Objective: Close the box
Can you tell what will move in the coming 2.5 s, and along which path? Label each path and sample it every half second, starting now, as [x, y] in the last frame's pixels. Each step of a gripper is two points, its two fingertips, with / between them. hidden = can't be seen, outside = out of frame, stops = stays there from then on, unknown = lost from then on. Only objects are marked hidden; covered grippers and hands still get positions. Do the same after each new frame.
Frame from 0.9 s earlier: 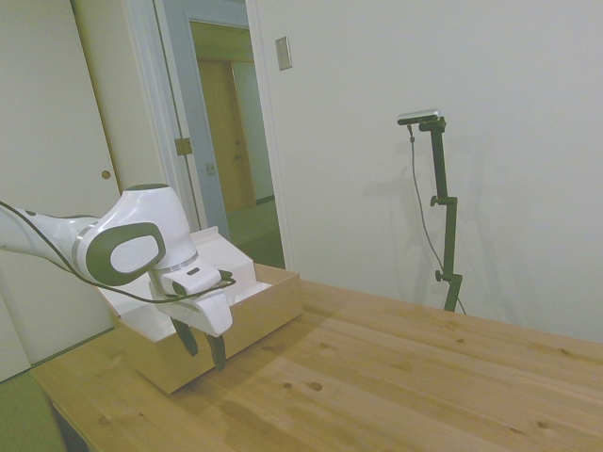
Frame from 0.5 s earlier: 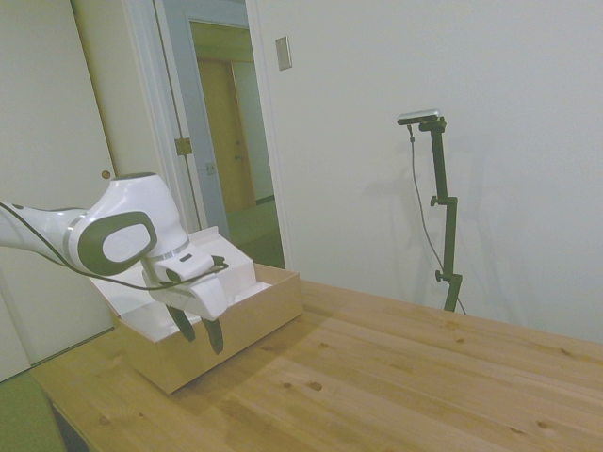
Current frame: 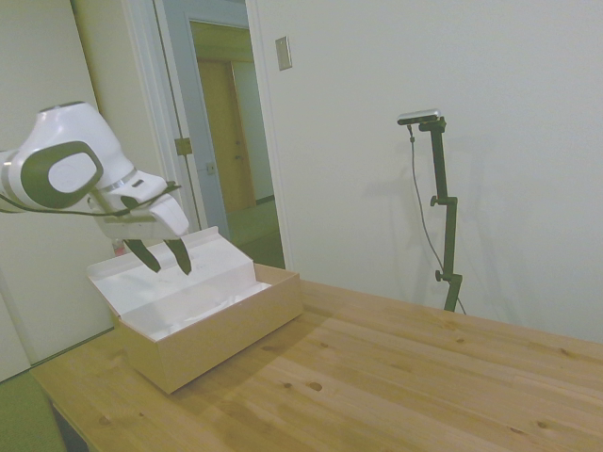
gripper: [189, 271]/[161, 269] [142, 220]/[113, 225] [116, 223]/[88, 233] [128, 233]/[104, 245] [145, 252]/[123, 265] [184, 210]/[163, 225]

